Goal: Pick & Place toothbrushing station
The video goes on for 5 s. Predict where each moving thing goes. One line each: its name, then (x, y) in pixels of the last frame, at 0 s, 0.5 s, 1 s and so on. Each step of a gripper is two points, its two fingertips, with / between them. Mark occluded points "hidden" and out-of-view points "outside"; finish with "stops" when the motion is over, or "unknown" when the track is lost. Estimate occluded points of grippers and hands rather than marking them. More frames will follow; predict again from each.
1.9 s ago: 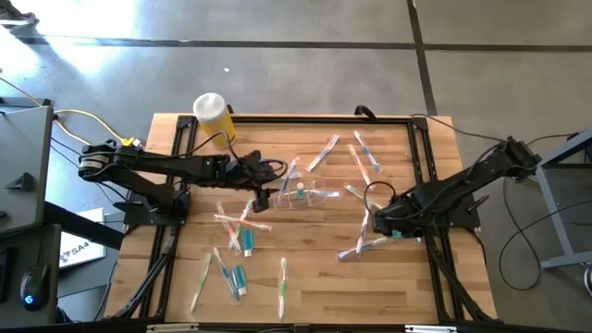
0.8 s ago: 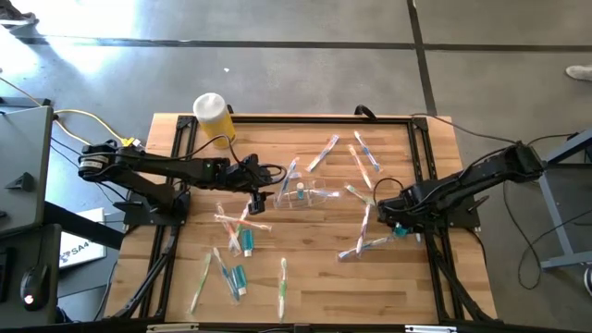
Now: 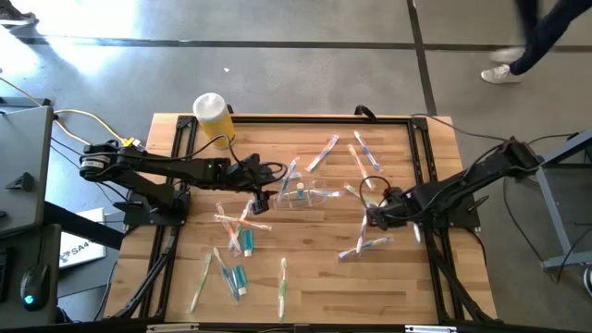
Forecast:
teal toothpaste tube: hidden (343, 219) (326, 231) (318, 232) (318, 233) (317, 235) (318, 237) (318, 236) (318, 237) (318, 237) hidden
robot's left gripper: (277, 178)/(279, 191) (294, 191)/(291, 205) (301, 206)/(296, 221) (310, 214)/(304, 227) (312, 223)/(306, 233) (316, 226)/(308, 235) (325, 233)/(316, 241) (325, 236)/(314, 244) (325, 237)/(316, 244) (322, 239)/(317, 242) (319, 228)/(315, 232)
robot's right gripper: (380, 222)/(384, 222) (341, 230)/(343, 227) (326, 240)/(325, 236) (320, 241)/(319, 237) (319, 241)/(318, 237) (320, 244)/(318, 240) (321, 245)/(320, 241) (322, 245)/(321, 241) (322, 245)/(321, 241) (322, 244)/(321, 240) (327, 239)/(325, 222)

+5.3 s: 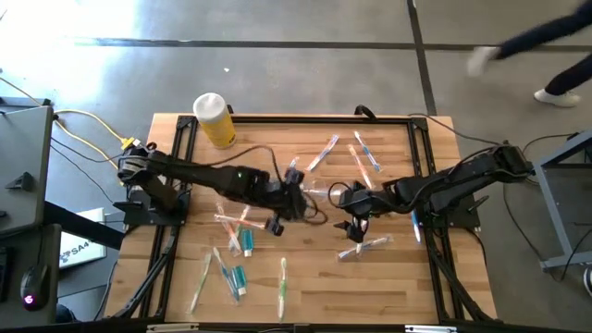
robot's left gripper: (304, 200)/(301, 205) (297, 187)/(295, 193) (298, 192)/(294, 196) (301, 193)/(297, 197) (303, 197)/(300, 201) (304, 197)/(300, 202) (304, 195)/(300, 201) (300, 188)/(295, 194) (299, 185)/(295, 191) (303, 184)/(298, 190) (281, 183)/(278, 191)
robot's right gripper: (334, 225)/(336, 208) (336, 234)/(337, 216) (338, 240)/(338, 221) stops

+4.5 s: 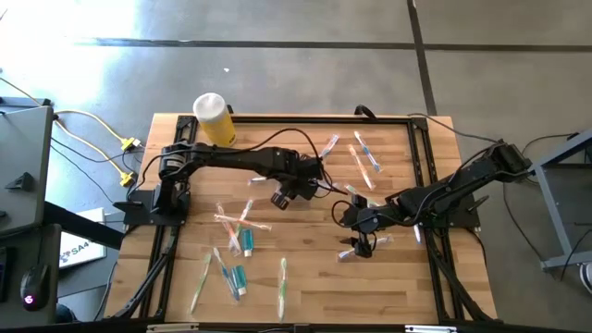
robot's left gripper: (303, 184)/(298, 190) (281, 183)/(278, 191) (257, 200)/(255, 207) (238, 210)/(237, 217) (234, 214)/(233, 221) (237, 216)/(236, 223) (233, 215)/(232, 222) (233, 216)/(233, 224) (233, 216)/(232, 224) (233, 219)/(233, 220) (235, 213)/(235, 214)

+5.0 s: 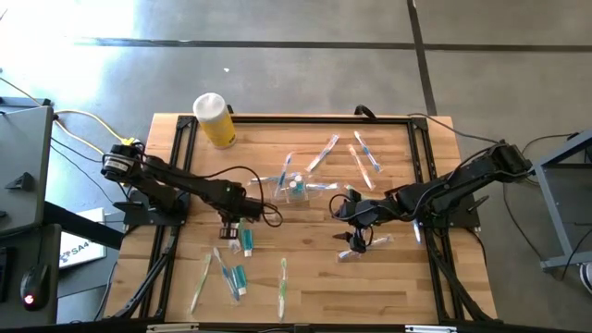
wrapped orange toothbrush: hidden (290, 214) (295, 215) (303, 215) (309, 212) (313, 211) (319, 209) (319, 196) (312, 180) (309, 175) (308, 173)
robot's left gripper: (235, 213)/(235, 214) (272, 211)/(272, 212) (305, 219)/(305, 220) (313, 216)/(312, 217) (316, 213)/(316, 214) (316, 212)/(316, 214) (315, 205)/(313, 220) (308, 200)/(308, 216) stops
robot's right gripper: (332, 236)/(332, 218) (327, 236)/(324, 217) (314, 226)/(313, 204) (312, 224)/(310, 202) (312, 220)/(309, 205) (311, 213)/(311, 212) (316, 220)/(316, 219) (320, 185)/(320, 184) (312, 173)/(312, 172) (304, 175)/(304, 174) (304, 164)/(305, 164)

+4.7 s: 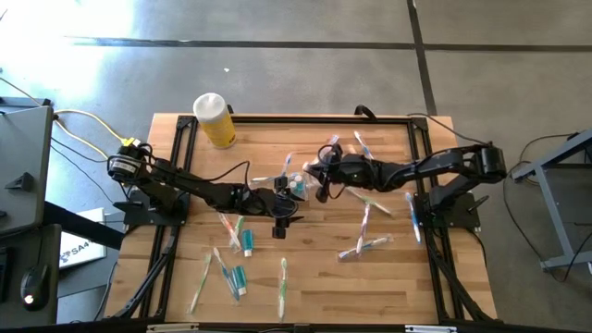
wrapped orange toothbrush: (308, 174) (308, 173) (308, 171) (309, 170) (312, 170) (319, 171) stops
robot's left gripper: (305, 201)/(304, 217) (304, 202)/(304, 217) (304, 202)/(303, 217) (304, 202)/(303, 217) (287, 199)/(288, 214) (235, 197)/(244, 207) (224, 198)/(233, 209) (238, 201)/(247, 211) (237, 205)/(246, 214) (240, 206)/(245, 213) (243, 203)/(243, 203)
robot's right gripper: (305, 169)/(305, 168) (303, 165)/(303, 164) (303, 168)/(304, 166) (304, 171)/(310, 162) (317, 165)/(324, 152) (326, 167)/(334, 154) stops

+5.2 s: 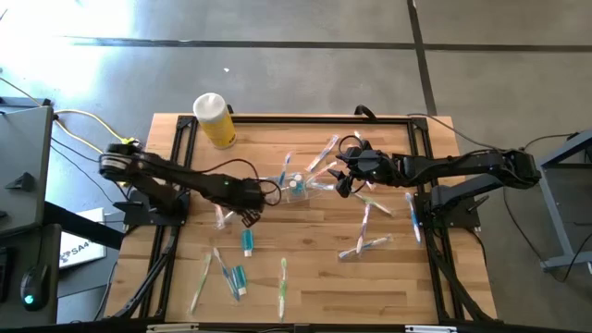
wrapped green toothbrush: (238, 211) (257, 202) (276, 193) (281, 187) (283, 181) (285, 177) stops
robot's left gripper: (245, 202)/(245, 202) (253, 189)/(253, 189) (282, 193)/(282, 193) (276, 173)/(276, 173) (279, 176)/(279, 176) (281, 182)/(281, 182) (281, 182)/(281, 182) (280, 180)/(282, 187) (277, 175)/(279, 183) (268, 172)/(270, 180) (267, 176)/(268, 184)
robot's right gripper: (328, 169)/(336, 158) (326, 168)/(334, 156) (325, 198)/(324, 181) (328, 212)/(328, 194) (328, 211)/(328, 192) (328, 211)/(328, 193) (328, 212)/(328, 194) (329, 212)/(328, 194) (330, 212)/(329, 195) (343, 221)/(342, 205) (361, 193)/(368, 181)

